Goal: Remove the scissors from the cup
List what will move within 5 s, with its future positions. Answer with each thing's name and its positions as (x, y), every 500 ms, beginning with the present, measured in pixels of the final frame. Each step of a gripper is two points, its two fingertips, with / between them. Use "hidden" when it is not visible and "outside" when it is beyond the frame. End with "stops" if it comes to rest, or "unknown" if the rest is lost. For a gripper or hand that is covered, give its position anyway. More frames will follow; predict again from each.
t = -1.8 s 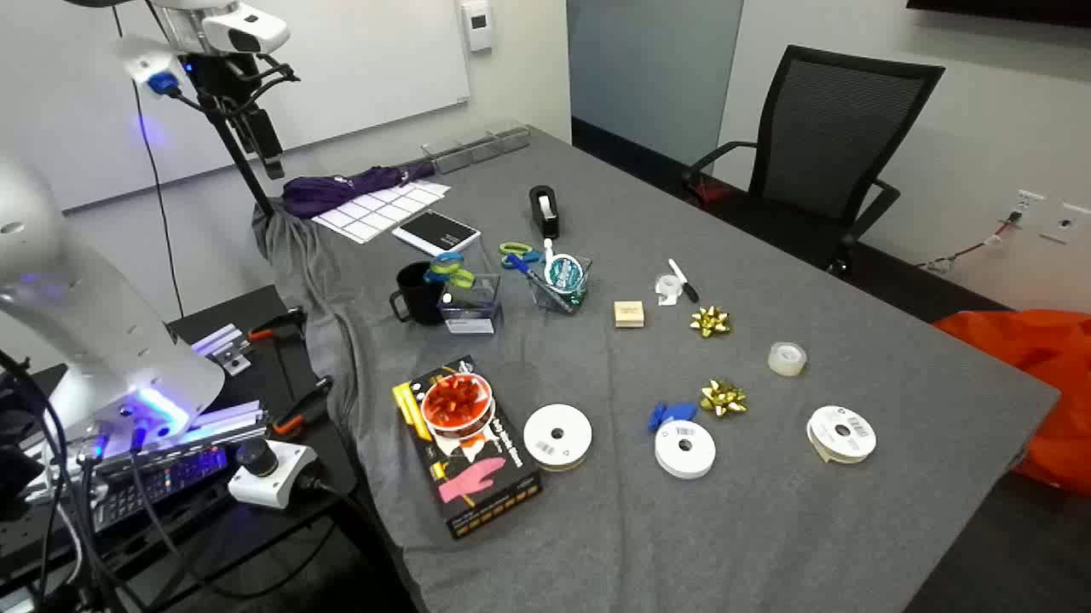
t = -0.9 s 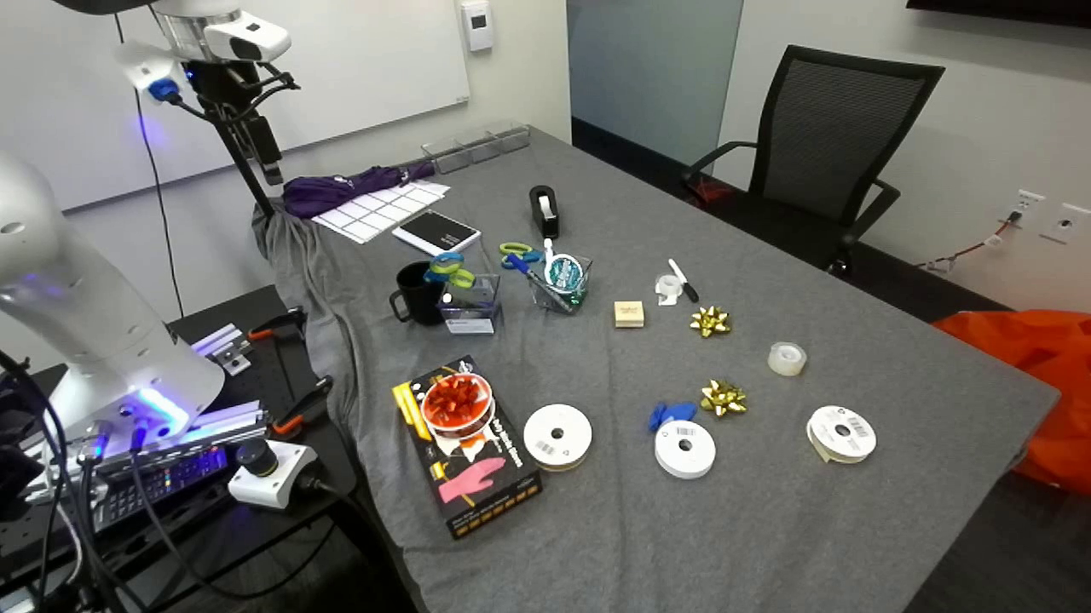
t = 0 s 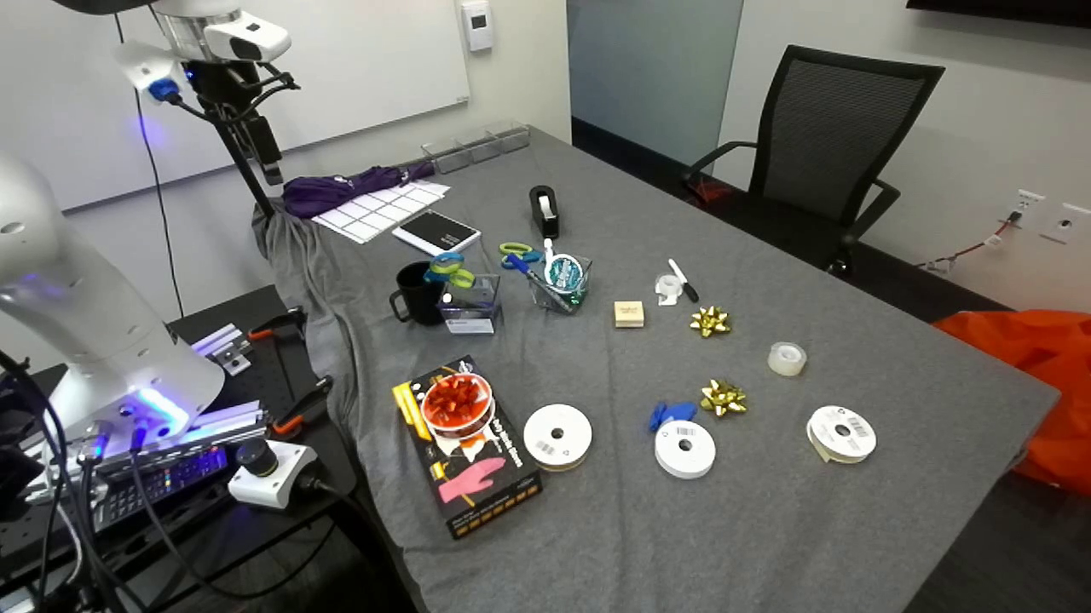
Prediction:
gripper: (278, 179)/(254, 156) (278, 179)/(254, 156) (278, 179)/(255, 156) (300, 170)/(285, 145) (346, 180)/(346, 150) (391, 204)/(400, 172) (416, 241)/(430, 211) (421, 261)/(436, 232) (422, 262)/(436, 233) (433, 263)/(444, 230) (430, 279)/(441, 246)

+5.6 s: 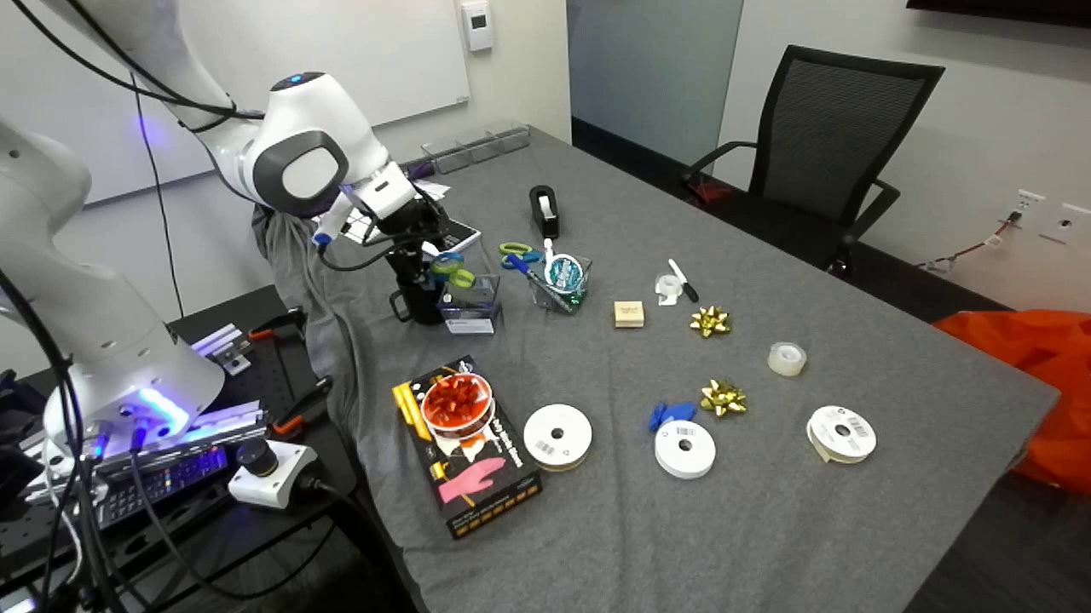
green and blue scissors: (442, 278) (442, 278) (442, 278) (442, 278) (445, 276) (447, 273) (450, 262) (449, 258) (441, 231) (429, 181) (431, 172)
gripper: (432, 283)/(443, 249) (435, 287)/(446, 253) (436, 288)/(446, 253) (444, 289)/(452, 262) (451, 285)/(454, 277) (453, 283)/(454, 278) (455, 273)/(456, 268) (454, 264)/(456, 259) (453, 263)/(455, 259) (426, 190)/(429, 186) (444, 171)/(447, 167)

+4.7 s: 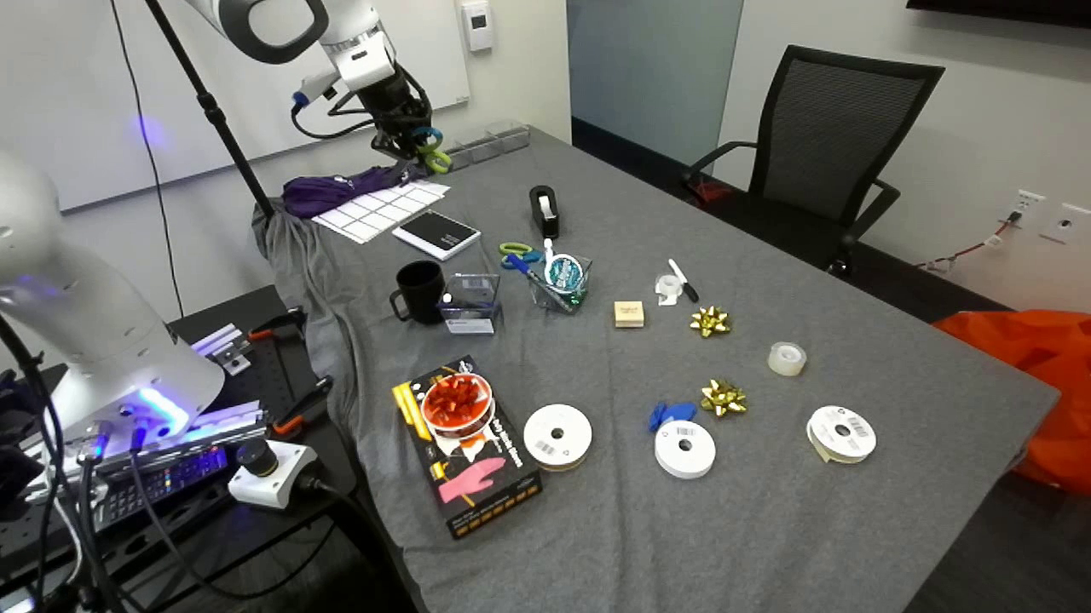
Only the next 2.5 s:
green and blue scissors: (423, 158) (438, 183) (453, 208) (467, 233) (475, 253) (472, 261)
gripper: (426, 170)/(429, 166) (457, 188)/(459, 184) (465, 203)/(468, 199) (468, 235)/(472, 232) (471, 244)/(479, 235) (467, 252)/(487, 230)

